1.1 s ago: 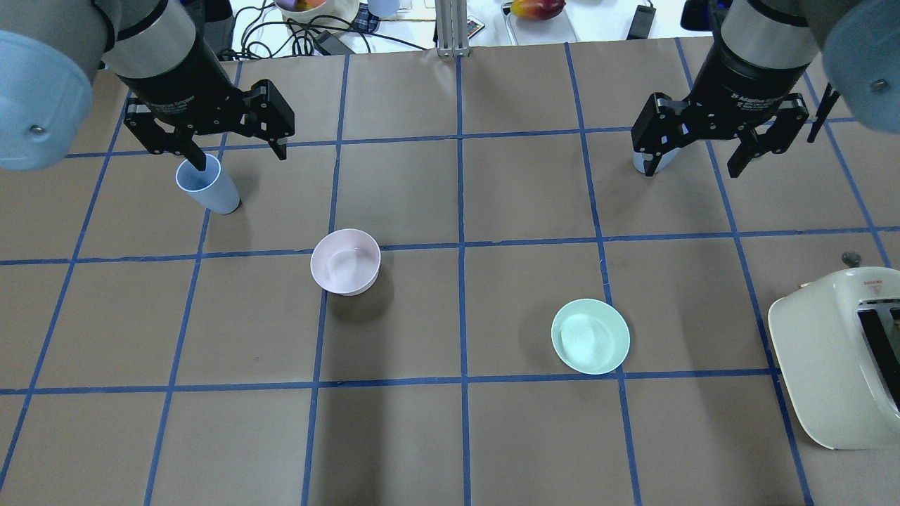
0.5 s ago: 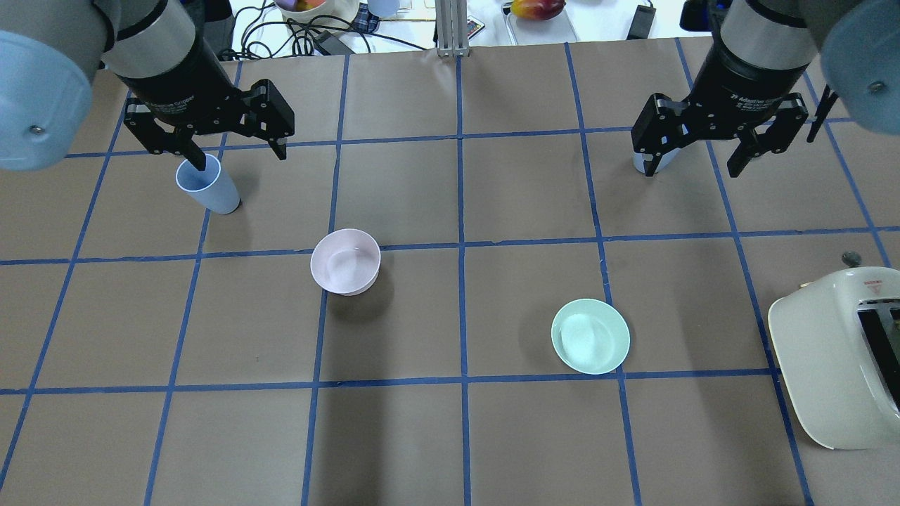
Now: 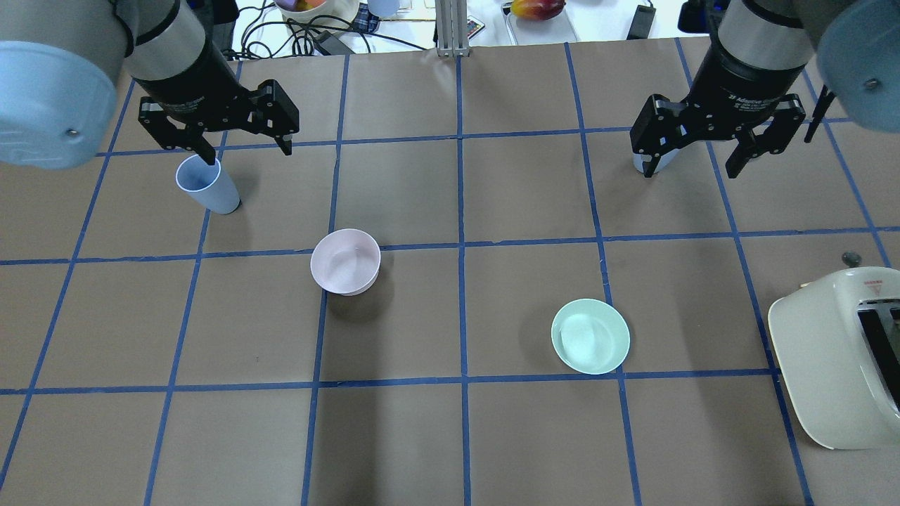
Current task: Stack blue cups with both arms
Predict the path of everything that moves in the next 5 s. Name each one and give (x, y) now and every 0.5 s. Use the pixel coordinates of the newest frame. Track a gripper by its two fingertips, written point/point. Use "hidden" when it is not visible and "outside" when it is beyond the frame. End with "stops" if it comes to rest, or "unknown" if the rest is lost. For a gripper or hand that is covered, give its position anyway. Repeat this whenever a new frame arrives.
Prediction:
blue cup: (208, 184) (208, 184) (210, 184) (221, 182) (299, 144) (426, 161) (444, 195) (450, 231) (454, 259) stops
robot's left gripper: (217, 160)/(286, 150) (228, 156)/(283, 154) (201, 174)/(250, 176) (231, 178)/(239, 178) (317, 134)/(319, 134) (445, 144)/(448, 144) (476, 226)/(479, 226) (459, 240)/(483, 240) (371, 174)/(432, 170) (279, 137)/(348, 128) (219, 133)/(289, 122)
robot's right gripper: (648, 171)/(725, 173) (649, 172)/(725, 174) (650, 170)/(727, 172) (650, 170)/(727, 171) (656, 146)/(727, 148) (672, 93)/(734, 92) (668, 96)/(721, 95) (673, 118)/(724, 118) (670, 133)/(720, 134) (678, 141)/(705, 142) (690, 144)/(694, 144)

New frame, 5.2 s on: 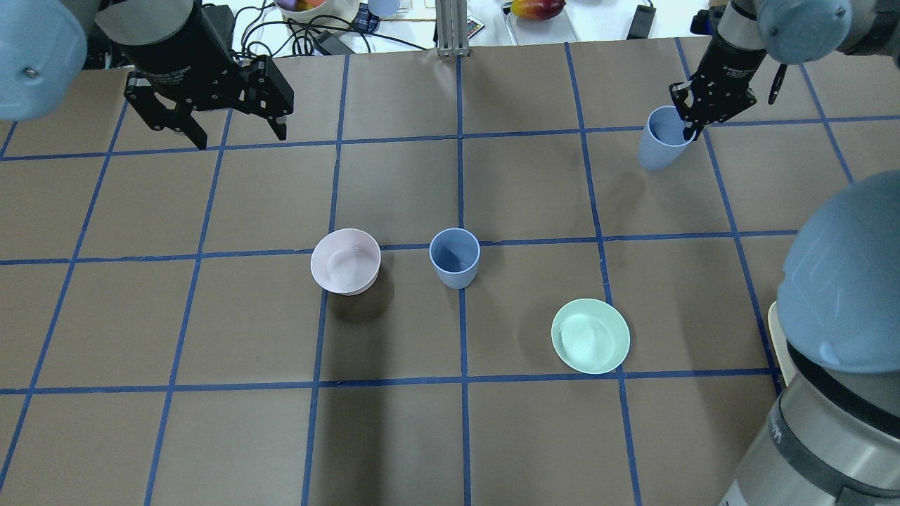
blue cup: (664, 138) (593, 147) (509, 171) (458, 204) (447, 217) (447, 227) (450, 235) (453, 244) stops
robot's right gripper: (687, 137)/(690, 138) (617, 138)/(620, 139) (511, 185)/(514, 185) (472, 217)/(475, 217) (469, 222)/(473, 222) (472, 230)/(476, 230) (459, 215)/(487, 222) (497, 150)/(559, 164) (598, 115)/(666, 119) (646, 112)/(722, 109) (649, 118)/(726, 114)

